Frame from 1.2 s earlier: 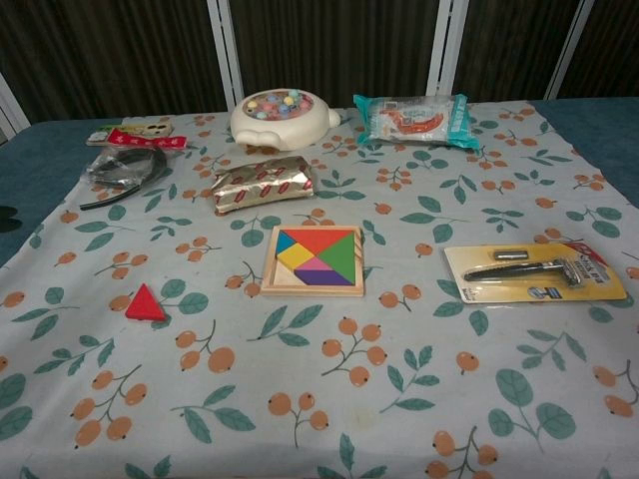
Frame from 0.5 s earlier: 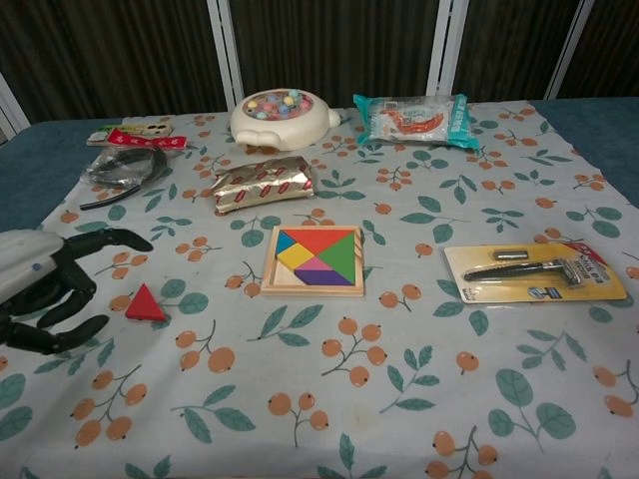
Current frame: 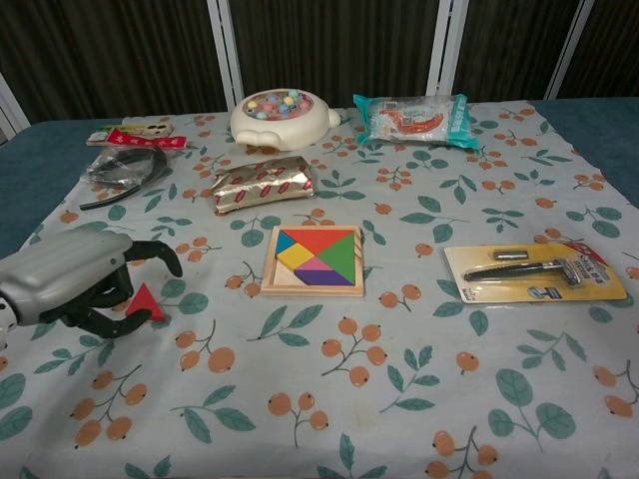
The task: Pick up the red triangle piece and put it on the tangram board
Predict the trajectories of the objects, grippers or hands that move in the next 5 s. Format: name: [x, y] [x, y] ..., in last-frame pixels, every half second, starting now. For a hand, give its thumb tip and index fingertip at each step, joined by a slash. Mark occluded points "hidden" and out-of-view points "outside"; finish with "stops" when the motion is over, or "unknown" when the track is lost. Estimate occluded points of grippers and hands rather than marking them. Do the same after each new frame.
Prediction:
red triangle piece: [145, 305] [145, 305] [145, 304] [143, 296] [169, 276] [231, 269] [278, 269] [289, 269] [285, 269] [283, 273] [283, 273]
left robot hand: [150, 312]/[180, 275] [148, 317]/[175, 285] [146, 319]/[169, 293] [143, 311]/[158, 292] [169, 290]/[184, 271] [234, 283]/[245, 263] [283, 282]/[288, 262] [295, 282]/[298, 262] [292, 281]/[296, 262] [292, 284]/[298, 263] [296, 281]/[306, 251]

